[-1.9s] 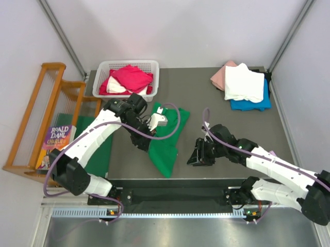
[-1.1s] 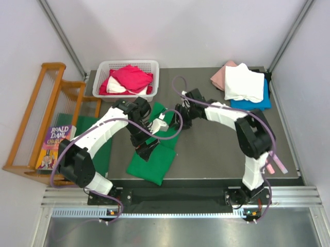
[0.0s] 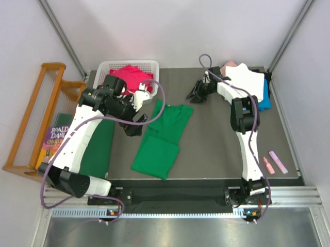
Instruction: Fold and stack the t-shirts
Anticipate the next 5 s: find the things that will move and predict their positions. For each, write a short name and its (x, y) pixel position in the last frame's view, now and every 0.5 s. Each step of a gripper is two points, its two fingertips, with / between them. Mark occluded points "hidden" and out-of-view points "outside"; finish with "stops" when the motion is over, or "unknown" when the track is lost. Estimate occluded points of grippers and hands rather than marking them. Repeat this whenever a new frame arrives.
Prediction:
green t-shirt: (161, 140) (161, 140) (161, 140) (161, 140) (168, 133) (179, 119) stops
robot's left gripper: (133, 120)/(141, 134) (132, 119)/(140, 133) (132, 119)/(141, 133) (132, 120)/(141, 134) (132, 120)/(141, 134) (131, 120)/(140, 134) (132, 124)/(140, 138) (132, 126)/(140, 140) (131, 126)/(139, 140) (130, 127)/(138, 141) (129, 128)/(137, 142)
robot's right gripper: (186, 100)/(190, 102) (193, 104)/(200, 109) (193, 106)/(200, 111) (180, 113)/(184, 115) (188, 112)/(188, 112) (194, 88)/(203, 96) (190, 122)/(204, 128) (179, 139)/(192, 146) (172, 150)/(185, 157) (172, 151)/(183, 157) (178, 149)/(183, 152)

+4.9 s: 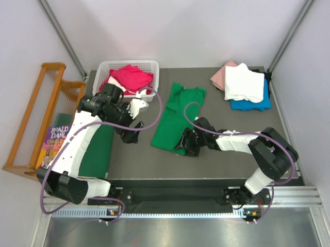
green t-shirt: (179, 119) (179, 119) (184, 126) (184, 127) (184, 127) (184, 127) (184, 127) (184, 127) (185, 127) (184, 127) (181, 131)
robot's left gripper: (129, 128)/(137, 141) (128, 128)/(137, 142) (129, 128)/(137, 142) (139, 143)/(147, 154) (151, 148)/(160, 155) (156, 154)/(165, 158) (161, 158)/(169, 161) (163, 161)/(165, 161) (164, 161)/(164, 161) (162, 155)/(162, 155) (159, 159)/(159, 159)
robot's right gripper: (175, 148)/(183, 153) (182, 151)/(183, 151) (191, 160)/(191, 160) (192, 160)/(193, 160) (192, 160)/(192, 160) (192, 160)/(192, 160) (192, 160)/(192, 160) (192, 160)/(192, 160) (192, 160)/(192, 160) (194, 160)/(194, 160) (196, 160)/(196, 161)

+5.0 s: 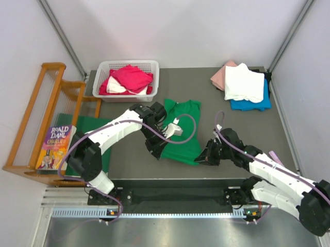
green t-shirt: (181, 132) (180, 127) (178, 123) (178, 121) (181, 119) (184, 116) (184, 116) (182, 114) (180, 110) (185, 117) (185, 113)
robot's left gripper: (159, 159)/(159, 159) (163, 145)/(163, 145) (159, 119)/(159, 119) (161, 117)/(161, 117) (161, 117)/(162, 118) (159, 115)/(161, 116) (131, 99)/(134, 100) (130, 112)/(134, 113) (131, 121)/(134, 122) (130, 120)/(133, 122) (130, 124)/(133, 126)
robot's right gripper: (196, 160)/(196, 161) (192, 139)/(192, 140) (190, 119)/(190, 119) (193, 117)/(193, 117) (193, 115)/(194, 115) (191, 97)/(200, 106) (193, 97)/(203, 105) (177, 97)/(183, 107) (172, 93)/(175, 103) (178, 111)/(183, 121) (180, 92)/(186, 101)

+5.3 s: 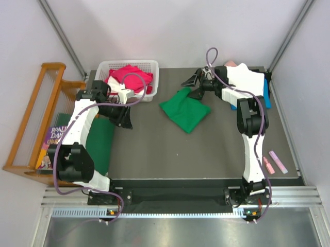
robot's right gripper: (181, 86)/(186, 95) (177, 81)/(182, 91) (175, 85)/(179, 94) (172, 84)/(174, 95) (174, 83)/(175, 94) (166, 84)/(169, 92) (161, 101)/(166, 110) (164, 101)/(169, 110) (182, 89)/(184, 99) (182, 92)/(185, 102) (181, 81)/(183, 91)

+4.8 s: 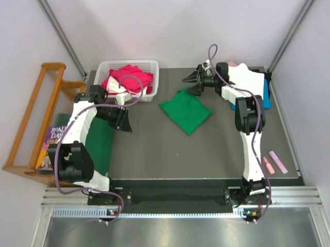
green t-shirt: (186, 111) (186, 111) (186, 111) (185, 111) (185, 110) (179, 109) (190, 92) (242, 66) (249, 75) stops
robot's left gripper: (130, 130)/(133, 131) (130, 133)/(133, 135) (130, 132)/(132, 133) (129, 132)/(132, 134) (129, 132)/(132, 134) (128, 132)/(131, 134) (127, 133)/(130, 135) (127, 135)/(130, 137) (127, 134)/(130, 135) (127, 135)/(130, 137) (127, 137)/(130, 139)
robot's right gripper: (181, 82)/(184, 92) (181, 85)/(183, 95) (197, 86)/(204, 94) (207, 114)/(215, 124) (196, 107)/(202, 117) (192, 114)/(192, 115) (202, 83)/(202, 83) (267, 65)/(268, 65) (249, 79)/(256, 90) (254, 51)/(271, 62) (231, 72)/(240, 83)

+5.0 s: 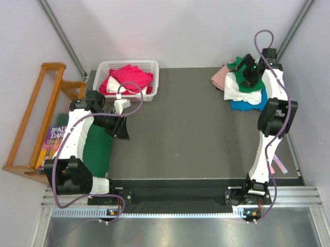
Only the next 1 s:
robot's left gripper: (127, 137)/(130, 139) (127, 134)/(130, 136) (118, 118)/(123, 120)
robot's right gripper: (231, 72)/(240, 83) (226, 74)/(236, 85) (225, 86)/(241, 86)

